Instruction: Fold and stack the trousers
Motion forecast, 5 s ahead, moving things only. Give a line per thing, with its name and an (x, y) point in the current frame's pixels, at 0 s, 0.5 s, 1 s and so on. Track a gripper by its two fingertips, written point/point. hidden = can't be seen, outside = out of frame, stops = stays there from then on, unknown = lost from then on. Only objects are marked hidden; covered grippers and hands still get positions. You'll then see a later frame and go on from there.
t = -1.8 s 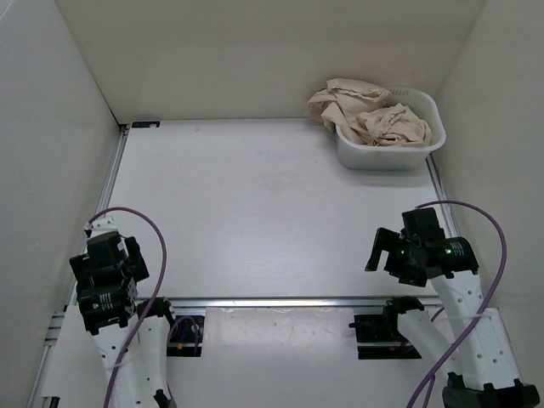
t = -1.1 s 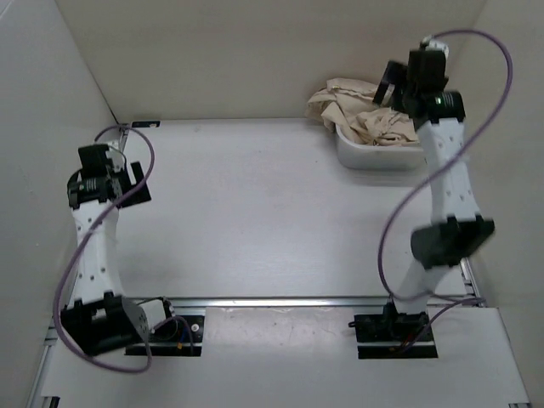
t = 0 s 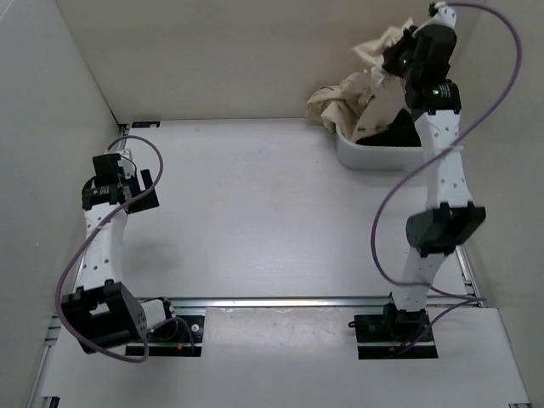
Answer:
beige trousers: (367, 95) (275, 199) (232, 247) (230, 219) (255, 210) (270, 206) (277, 205) (289, 203) (293, 202) (291, 203) (287, 204)
robot's left gripper: (124, 210)/(153, 203) (110, 198)/(143, 190) (104, 208)/(137, 199) (104, 214)/(137, 205) (103, 214)/(136, 205) (109, 220)/(141, 211) (112, 223)/(144, 214) (135, 227)/(165, 222) (172, 223)/(199, 227) (195, 218)/(207, 220) (161, 207)/(161, 207)
robot's right gripper: (385, 50)/(385, 50) (313, 87)/(313, 87) (263, 158)/(263, 158) (279, 118)/(279, 118) (234, 121)/(257, 127) (254, 237)/(283, 233) (274, 269)/(274, 269) (342, 234)/(374, 240) (275, 251)/(303, 246) (280, 254)/(285, 254) (310, 246)/(310, 246)

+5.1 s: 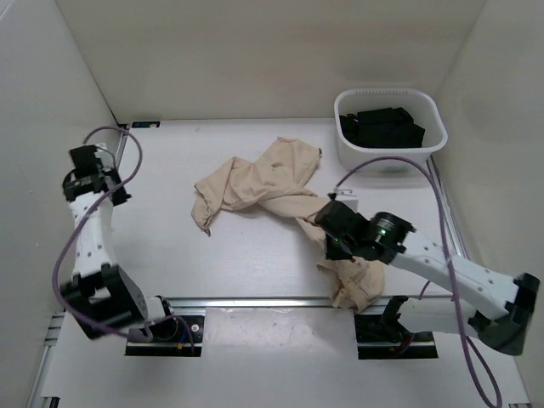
beige trousers: (289, 207) (288, 210) (288, 213) (278, 217) (262, 233) (253, 243) (253, 245) (253, 243) (269, 211) (276, 219) (274, 219)
robot's left gripper: (124, 200)/(124, 200) (185, 222)/(211, 228) (195, 236)/(195, 236) (132, 122)/(133, 122) (180, 54)/(180, 54) (183, 167)/(208, 170) (162, 247)/(189, 250) (177, 254)/(178, 254) (203, 57)/(203, 57) (246, 153)/(269, 160) (176, 165)/(201, 166)
robot's right gripper: (328, 251)/(328, 251) (336, 267)/(336, 267) (335, 270)/(335, 270) (352, 294)/(352, 294) (339, 296)/(339, 296) (338, 287)/(338, 287) (338, 284)/(338, 284) (342, 279)/(342, 279) (339, 288)/(339, 288) (330, 292)/(330, 292) (324, 285)/(324, 285)

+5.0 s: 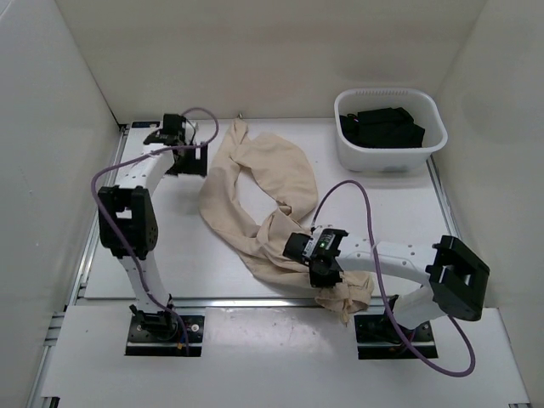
beige trousers: (274, 219) (275, 218) (239, 217) (244, 222) (250, 227) (255, 230) (257, 230) (248, 228) (247, 228) (249, 229) (265, 200)
robot's left gripper: (179, 175)/(204, 175) (212, 220)/(213, 220) (114, 185)/(114, 185) (159, 166)/(170, 165) (109, 188)/(141, 183) (118, 272)/(146, 268) (138, 272)/(146, 271) (124, 227)/(124, 227) (109, 196)/(135, 191) (89, 257)/(115, 243) (111, 241)/(111, 241)
robot's right gripper: (324, 285)/(324, 285) (330, 279)/(330, 279) (333, 255)/(333, 255) (351, 234)/(351, 234) (373, 231)/(373, 231) (384, 239)/(384, 239) (386, 243)/(386, 243) (388, 241)/(388, 241) (375, 242)/(375, 242) (378, 238)/(378, 238) (385, 156)/(385, 156)

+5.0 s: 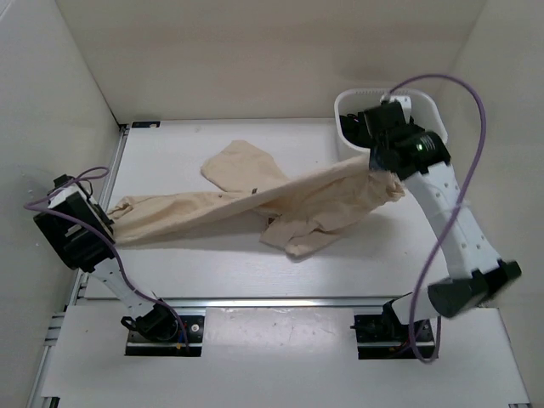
beige trousers: (265, 199) (259, 234) (258, 237) (261, 229) (265, 244) (265, 247) (265, 247) (265, 247) (266, 245) (271, 230) (268, 246)
robot's left gripper: (111, 242)/(111, 242) (109, 262)/(109, 262) (105, 268)/(105, 268) (107, 264)/(107, 264) (105, 281)/(108, 278) (97, 211)/(125, 197) (184, 168)/(206, 165) (200, 164)/(211, 164) (181, 154)/(182, 154) (111, 144)/(112, 144) (105, 244)/(105, 244)
robot's right gripper: (386, 163)/(386, 163) (385, 250)/(411, 273) (372, 270)/(382, 291) (395, 219)/(395, 219) (401, 269)/(408, 290) (414, 213)/(430, 238) (396, 204)/(411, 224) (397, 210)/(406, 224) (410, 216)/(410, 216) (428, 195)/(428, 195) (433, 233)/(433, 233)

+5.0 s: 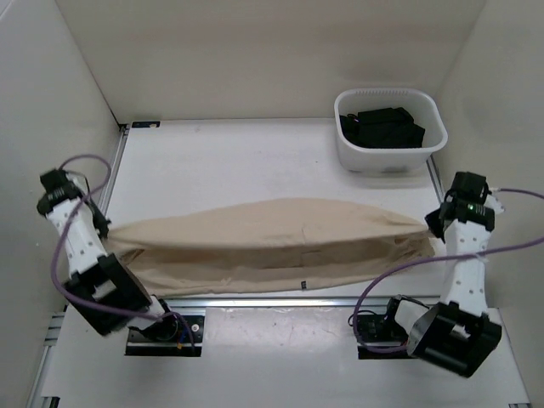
beige trousers: (268, 246) (264, 252) (266, 259) (267, 261) (268, 261) (269, 234) (269, 224) (269, 223) (269, 222) (252, 221) (235, 221)
robot's left gripper: (104, 236)/(105, 236) (90, 232)/(91, 232) (99, 281)/(100, 281) (66, 274)/(90, 252) (139, 293)/(157, 287) (132, 249)/(151, 246) (132, 239)/(152, 236) (132, 239)/(152, 235) (134, 238)/(155, 235) (142, 236)/(164, 236) (142, 236)/(163, 236)
robot's right gripper: (434, 229)/(434, 229) (422, 243)/(422, 243) (426, 271)/(426, 271) (435, 239)/(451, 261) (379, 252)/(379, 252) (381, 216)/(382, 217) (406, 203)/(424, 229) (396, 235)/(405, 261) (405, 235)/(405, 236) (307, 179)/(310, 180) (254, 215)/(255, 215)

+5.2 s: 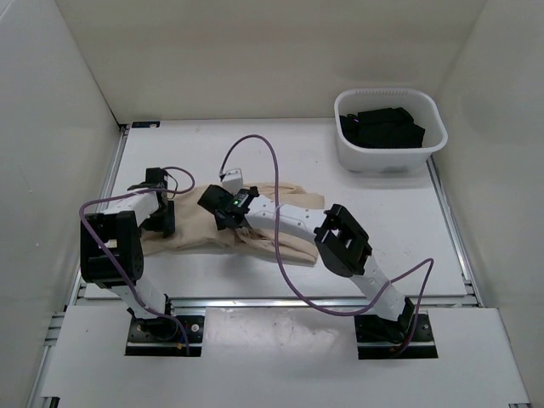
beige trousers: (235, 221) (235, 221) (235, 221) (264, 224) (323, 227) (323, 231) (314, 226) (313, 225) (302, 220) (280, 217) (280, 217)
robot's left gripper: (142, 236)/(164, 236) (138, 234)/(163, 234) (126, 226)/(151, 224) (119, 220)/(146, 216) (124, 224)/(150, 220) (126, 227)/(152, 223) (160, 202)/(186, 200) (244, 208)/(264, 211) (232, 226)/(252, 229) (210, 189)/(232, 190) (230, 191)/(230, 191)
robot's right gripper: (229, 220)/(255, 214) (277, 208)/(304, 214) (296, 233)/(312, 243) (358, 235)/(358, 235) (307, 214)/(307, 214) (275, 219)/(279, 219) (313, 219)/(338, 230) (368, 226)/(384, 247) (341, 209)/(344, 211) (323, 200)/(343, 207) (325, 232)/(334, 238)

